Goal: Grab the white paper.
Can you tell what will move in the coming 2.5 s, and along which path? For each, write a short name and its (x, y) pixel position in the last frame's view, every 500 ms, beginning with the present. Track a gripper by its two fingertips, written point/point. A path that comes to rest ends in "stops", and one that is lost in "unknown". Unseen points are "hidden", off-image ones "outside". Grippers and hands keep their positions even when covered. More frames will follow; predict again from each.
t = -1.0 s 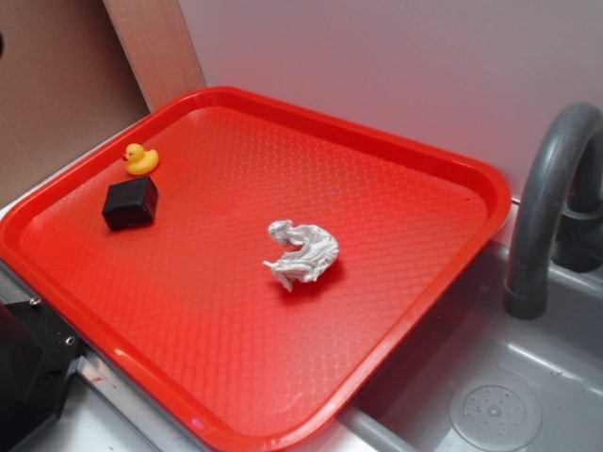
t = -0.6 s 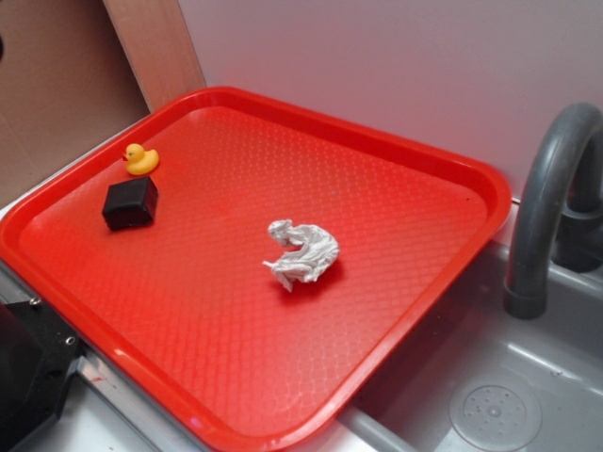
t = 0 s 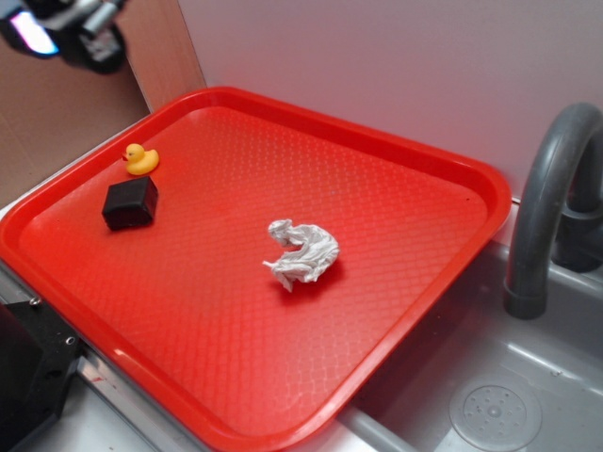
crumpled white paper: (303, 254) (303, 254) (303, 254) (300, 257) (295, 254) (207, 177)
black robot gripper: (107, 64)/(43, 51) (251, 168)/(202, 123) (307, 238)/(270, 193) (318, 295)/(296, 245) (311, 295)/(298, 258) (227, 191)/(206, 172)

